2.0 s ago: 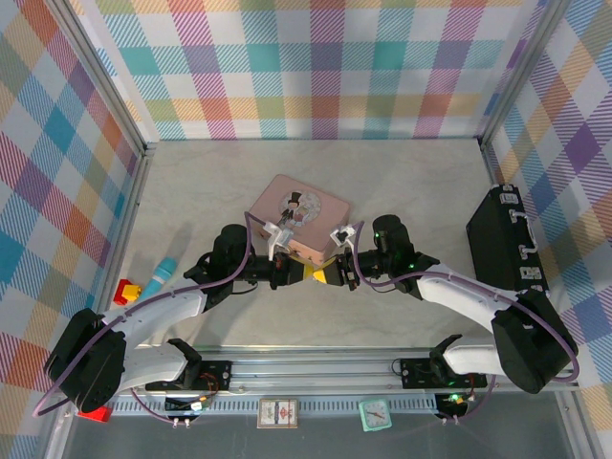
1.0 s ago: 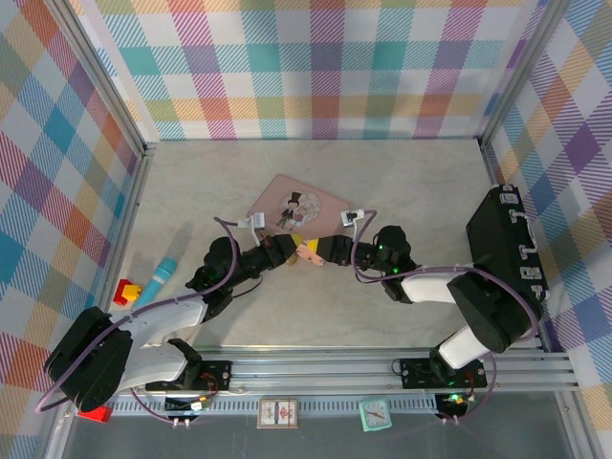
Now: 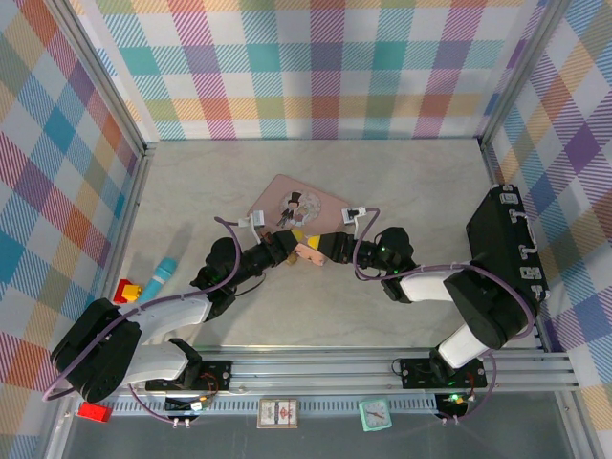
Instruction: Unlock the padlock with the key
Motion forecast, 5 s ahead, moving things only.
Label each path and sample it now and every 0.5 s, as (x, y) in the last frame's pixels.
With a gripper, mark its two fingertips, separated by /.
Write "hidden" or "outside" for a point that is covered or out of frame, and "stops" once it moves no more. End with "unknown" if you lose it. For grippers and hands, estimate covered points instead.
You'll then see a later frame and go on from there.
pink tin box: (298, 219) (298, 219) (298, 219) (298, 219) (299, 216) (300, 211) (301, 211) (300, 212) (301, 210) (302, 208) (301, 204)
brass padlock: (290, 254) (290, 254) (290, 254) (290, 254) (291, 254) hidden hidden hidden hidden (314, 249) (316, 244)
small silver key: (290, 265) (290, 265) (290, 265) hidden hidden hidden hidden hidden hidden (318, 259) (321, 254)
robot's left gripper: (302, 233)/(302, 233) (302, 234)/(303, 234) (273, 249)/(285, 245) (270, 273)/(285, 269) (274, 269)/(290, 266) (294, 245)/(308, 242) (300, 246)/(305, 245) (302, 251)/(305, 251) (308, 256)/(310, 256) (316, 245)/(317, 244) (317, 240)/(318, 239)
robot's right gripper: (309, 241)/(310, 241) (310, 243)/(310, 243) (323, 250)/(324, 250) (316, 275)/(316, 275) (315, 256)/(315, 256) (324, 246)/(324, 246) (326, 248)/(327, 248) (330, 249)/(331, 249) (334, 249)/(334, 249) (337, 264)/(337, 264) (327, 265)/(327, 265)

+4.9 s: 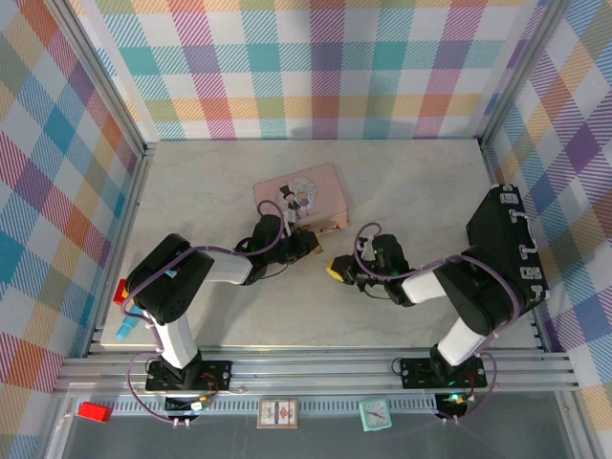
brass padlock: (316, 245) (317, 243) (317, 241) (317, 240) (316, 242) (313, 250) (309, 252) (307, 253) (305, 253) stops
small silver key: (321, 254) (322, 252) (322, 251) (322, 250) (322, 251) (318, 261) (313, 263) (312, 264) hidden hidden hidden
robot's left gripper: (317, 241)/(318, 239) (317, 239)/(318, 238) (317, 237)/(318, 236) (317, 238)/(319, 236) (318, 238)/(320, 237) (314, 245)/(316, 244) (306, 249)/(308, 247) (305, 249)/(307, 247) (303, 250)/(305, 248) stops
robot's right gripper: (328, 267)/(328, 267) (326, 261)/(327, 262) (327, 258)/(327, 259) (325, 257)/(325, 258) (321, 255)/(321, 256) (321, 250)/(326, 259) (317, 262)/(328, 266) (306, 269)/(316, 264) (310, 262)/(318, 258) (309, 260)/(310, 259) (306, 261)/(306, 261)

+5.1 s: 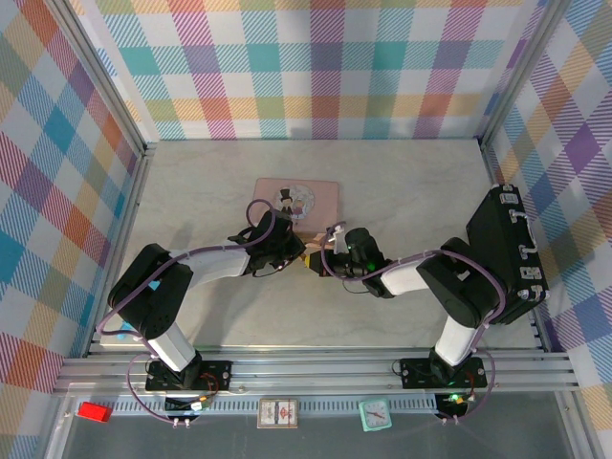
robot's left gripper: (300, 251)/(302, 249) (300, 251)/(302, 249) (301, 251)/(303, 249) (298, 254)/(303, 250) (290, 256)/(301, 247) (267, 242)/(284, 234) (247, 221)/(267, 213) (251, 211)/(269, 204) stops
robot's right gripper: (306, 261)/(306, 261) (305, 261)/(308, 261) (304, 265)/(312, 264) (298, 264)/(307, 263) (298, 263)/(307, 263) (295, 254)/(304, 254) (292, 248)/(299, 248) (290, 249)/(298, 249) (290, 256)/(300, 255) stops

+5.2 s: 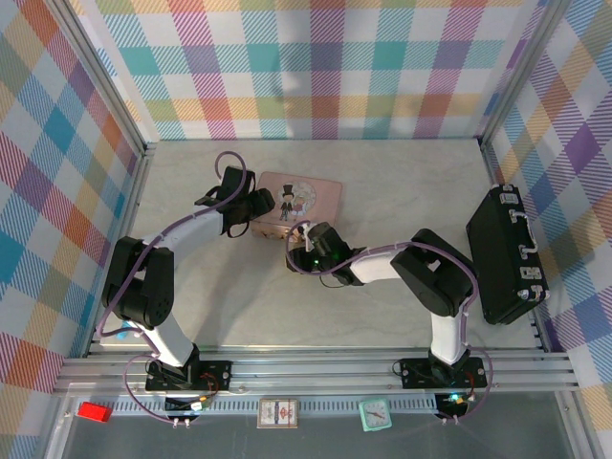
pink tin box: (296, 208) (296, 208) (296, 208) (298, 208) (304, 206) (308, 204) stops
brass padlock: (291, 252) (289, 252) (287, 251) (295, 251) (313, 247) (324, 242) (326, 238) (326, 234) (335, 218) (353, 217) (356, 233)
small silver key: (293, 268) (290, 267) (287, 267) (294, 267) (313, 263) (324, 258) (324, 252) (321, 246) (327, 228) (346, 227) (349, 243)
robot's left gripper: (250, 210)/(266, 202) (250, 210)/(266, 202) (250, 210)/(265, 202) (251, 211)/(266, 203) (269, 223)/(284, 216) (289, 230)/(304, 224) (290, 229)/(305, 223) (292, 229)/(306, 223) (295, 228)/(309, 222) (294, 228)/(309, 221) (266, 234)/(290, 230)
robot's right gripper: (289, 258)/(297, 257) (289, 256)/(296, 255) (285, 254)/(290, 253) (297, 251)/(298, 251) (317, 247)/(319, 247) (332, 241)/(333, 241) (332, 237)/(333, 237) (331, 233)/(331, 233) (338, 215)/(338, 216) (359, 210)/(359, 211) (357, 233)/(364, 238)

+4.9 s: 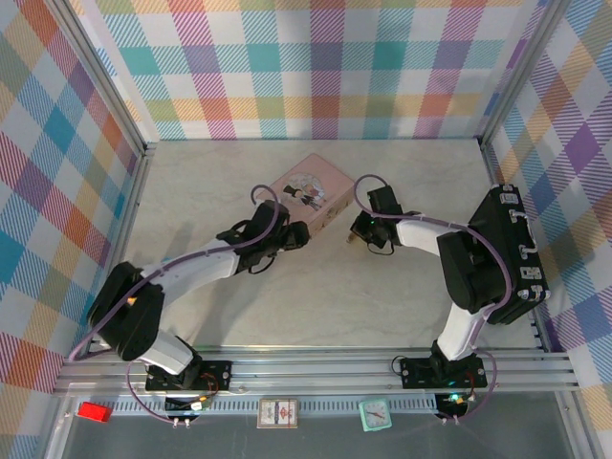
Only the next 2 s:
robot's left gripper: (279, 235)/(301, 230) (206, 224)/(241, 217) (180, 231)/(213, 227) (190, 230)/(222, 226) (188, 228)/(221, 224)
robot's right gripper: (358, 231)/(359, 231) (368, 220)/(388, 226) (393, 227)/(424, 221) (409, 222)/(440, 222) (404, 218)/(435, 217)

